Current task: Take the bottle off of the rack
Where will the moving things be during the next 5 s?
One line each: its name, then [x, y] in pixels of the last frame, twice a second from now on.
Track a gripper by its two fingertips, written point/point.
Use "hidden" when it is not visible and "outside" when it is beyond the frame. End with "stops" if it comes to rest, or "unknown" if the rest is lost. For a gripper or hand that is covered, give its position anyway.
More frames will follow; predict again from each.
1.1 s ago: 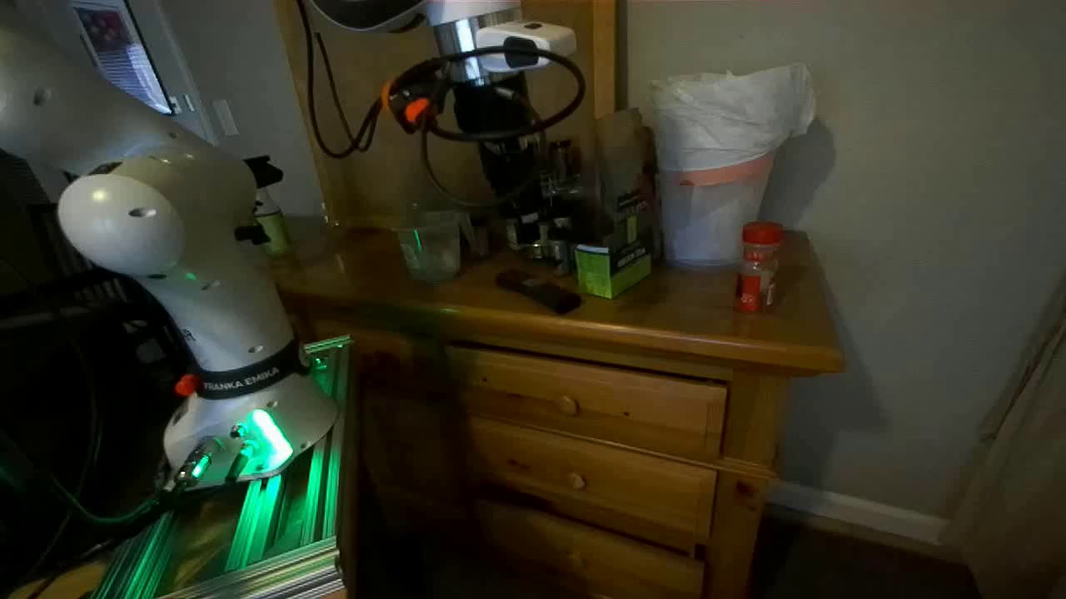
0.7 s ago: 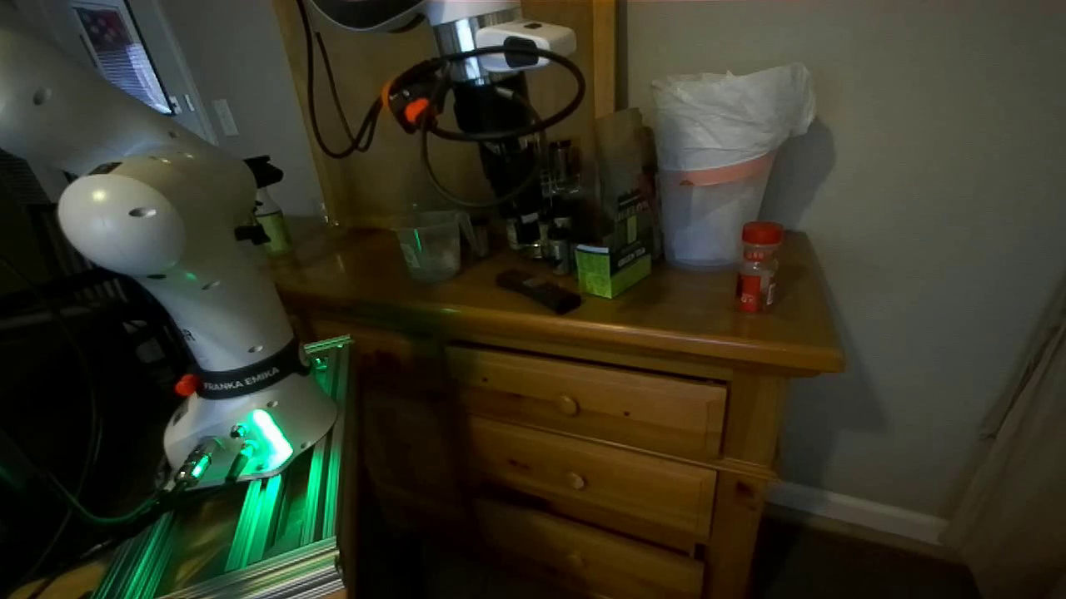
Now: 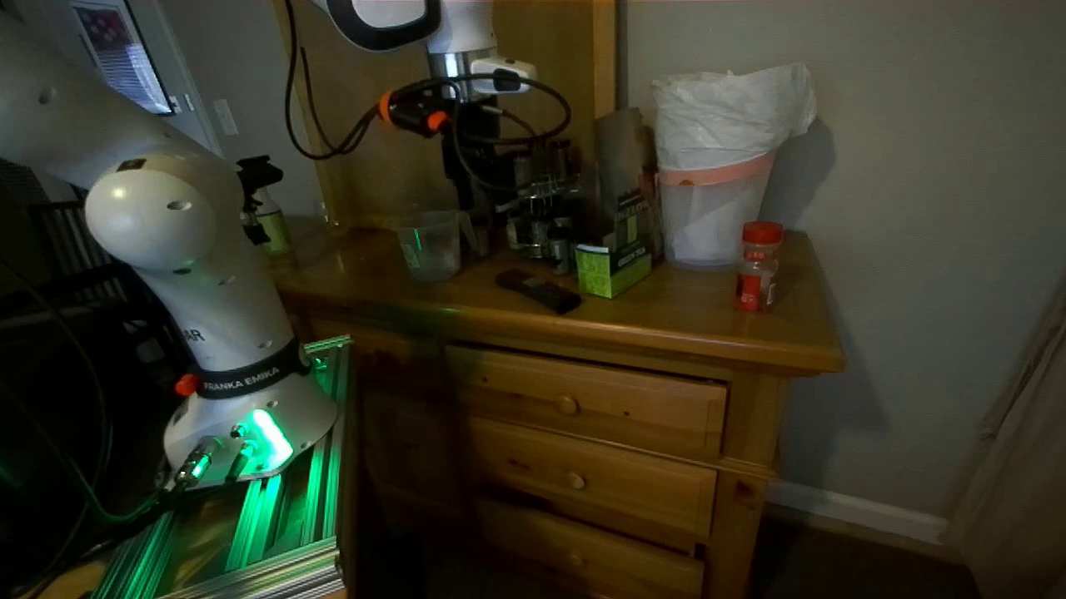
small glass spice bottle: [523, 173] [523, 173] [523, 173] [523, 173] [523, 173] [523, 171] [515, 148] [508, 147] [502, 192] [483, 225] [482, 238]
gripper: [501, 226]/[470, 210] [457, 202]/[421, 188] [485, 175]/[448, 170] [510, 144]/[474, 147] [533, 152]/[498, 155] [537, 161]/[516, 163] [529, 141]/[510, 144] [514, 130]/[495, 134] [518, 182]/[498, 181] [498, 222]/[478, 218] [500, 231]/[480, 230]

